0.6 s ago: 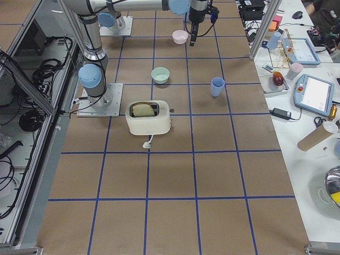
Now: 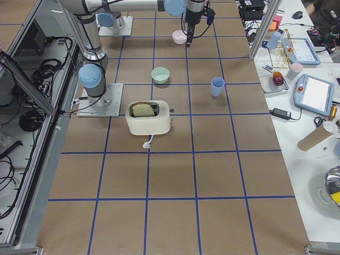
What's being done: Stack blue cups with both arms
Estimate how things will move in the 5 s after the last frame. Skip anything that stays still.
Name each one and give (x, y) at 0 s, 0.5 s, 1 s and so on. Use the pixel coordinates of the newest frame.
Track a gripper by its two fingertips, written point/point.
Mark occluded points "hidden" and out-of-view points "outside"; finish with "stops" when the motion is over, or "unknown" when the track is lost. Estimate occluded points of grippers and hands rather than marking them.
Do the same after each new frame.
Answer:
blue cup: (217, 87) (217, 87) (217, 87) (217, 87) (217, 87) (217, 87) (217, 87) (217, 87) (217, 87) (214, 81) (207, 67)
blue cup: hidden hidden hidden hidden hidden (190, 15) (196, 19) (188, 30) (173, 44) (165, 52) (165, 52)
right gripper: (188, 47)/(188, 44) (188, 48)/(188, 45) (188, 48)/(189, 45) (195, 56)/(196, 53) (206, 67)/(207, 63) (213, 78)/(214, 74) (216, 88)/(217, 83) (217, 92)/(218, 87) (217, 93)/(217, 89) (214, 87)/(214, 83) (207, 71)/(208, 68)
left gripper: outside outside outside outside outside (192, 14)/(192, 12) (198, 18)/(198, 15) (189, 29)/(189, 26) (175, 43)/(176, 39) (167, 50)/(168, 47) outside

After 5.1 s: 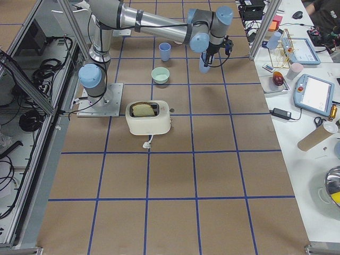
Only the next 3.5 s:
blue cup: (205, 63) (189, 52) (174, 41) (168, 39) (166, 40) (166, 45) stops
right gripper: (206, 66)/(206, 63) (190, 55)/(191, 52) (174, 43)/(175, 40) (168, 40)/(169, 38) (166, 41)/(167, 39) (166, 44)/(167, 40) (175, 47)/(175, 44) (184, 51)/(185, 48)

